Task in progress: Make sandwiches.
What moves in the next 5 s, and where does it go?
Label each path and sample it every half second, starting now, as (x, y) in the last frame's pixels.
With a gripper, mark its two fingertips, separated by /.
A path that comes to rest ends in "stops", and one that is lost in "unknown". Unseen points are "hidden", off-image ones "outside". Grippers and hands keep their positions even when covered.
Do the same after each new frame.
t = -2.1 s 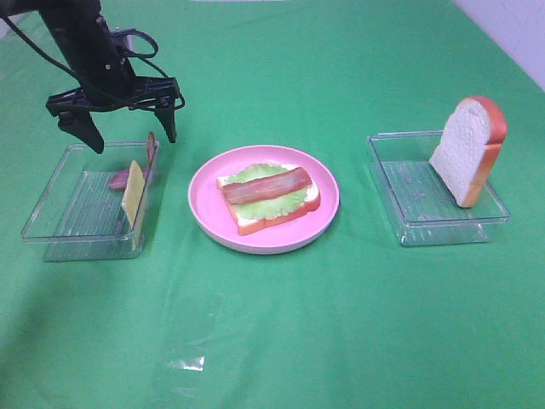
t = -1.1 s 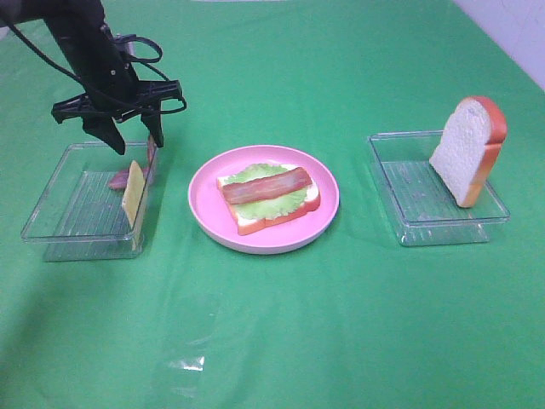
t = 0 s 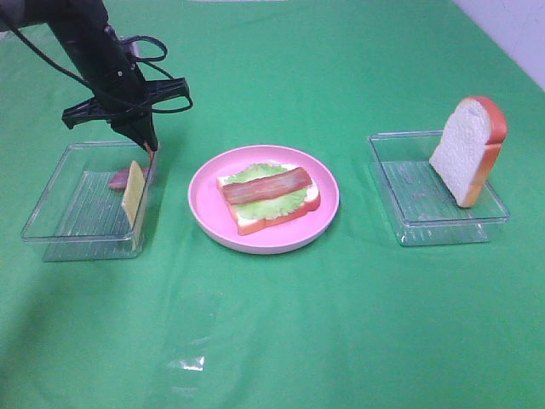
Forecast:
bacon strip: (137, 170) (139, 165) (151, 107) (180, 67) (269, 112) (328, 153) (271, 177) (267, 178) (259, 179) stops
left gripper: (149, 152)/(156, 150) (149, 146)/(156, 144) (147, 76)/(156, 74) (175, 34)/(184, 31) (259, 80)/(268, 78) (316, 123)/(324, 121) (258, 150)/(266, 149) (244, 148)/(262, 147) (216, 140)/(289, 135) (210, 97)/(287, 91) (140, 53)/(231, 50)

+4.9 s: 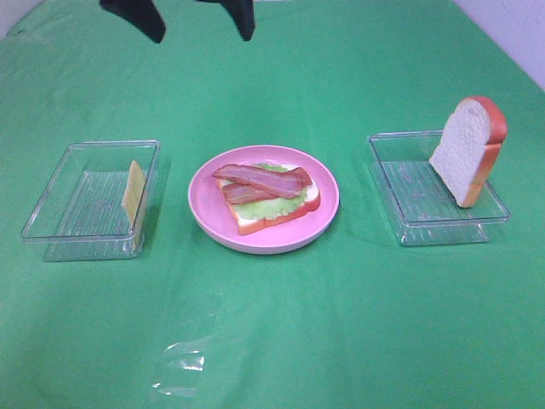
yellow cheese slice: (133, 193) (133, 193) (133, 193) (133, 193) (133, 193) (133, 193) (134, 193) (135, 187) (148, 145) (183, 102) (264, 155)
left gripper: (158, 43)/(247, 40) (21, 121)/(125, 118) (38, 151)/(136, 146) (65, 177)/(156, 170) (93, 204)/(176, 194) (107, 204)/(182, 193) (128, 201)/(156, 197) (138, 188)/(145, 187) (150, 140)/(157, 139) (182, 93)/(189, 92) (264, 148)/(270, 144)

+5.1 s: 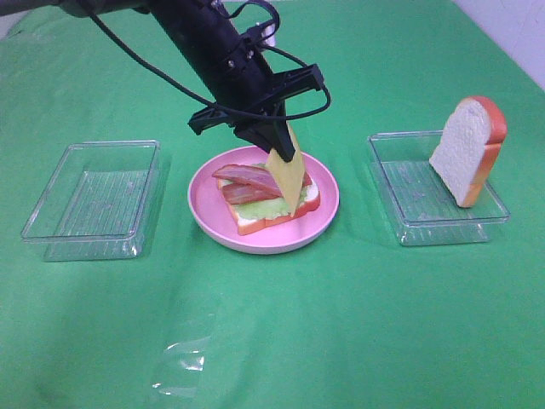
yellow cheese slice: (286, 169) (280, 186) (255, 193) (252, 196) stops
left gripper: (285, 162)/(292, 158) (276, 182)/(283, 179) (244, 185)/(251, 182) (223, 140)/(271, 146) (79, 114)/(154, 118) outside outside outside outside outside outside
right gripper: outside outside outside outside outside outside outside outside outside (490, 148)/(543, 153) (469, 136)/(542, 131)

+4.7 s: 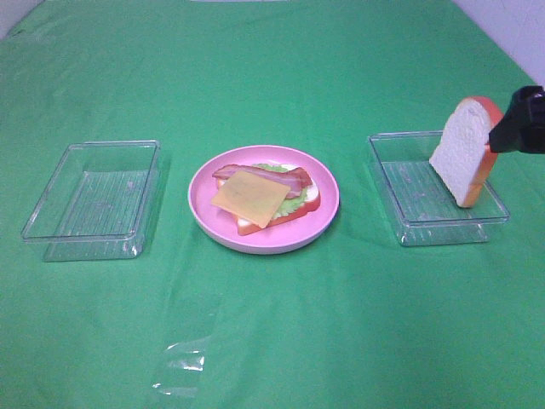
white bread slice: (468, 151) (468, 151) (468, 151) (471, 148) (439, 97) (294, 119) (254, 154) (254, 161) (267, 173) (275, 178) (276, 178)
right gripper: (490, 148)/(543, 153) (458, 132)/(534, 122) (459, 142)/(501, 137) (467, 137)/(496, 134) (440, 79)/(469, 82) (295, 102)/(324, 108) (256, 135)/(284, 145) (256, 144)/(283, 151) (270, 153)/(314, 153) (340, 149)/(401, 120) (359, 165)/(432, 139)

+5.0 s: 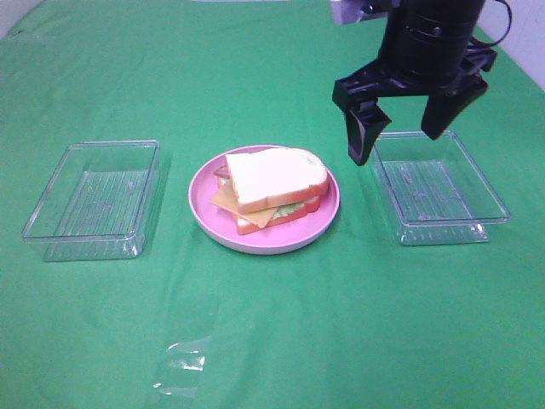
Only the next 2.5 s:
right gripper: (359, 165)/(432, 139) (527, 355)/(538, 340) outside outside outside outside

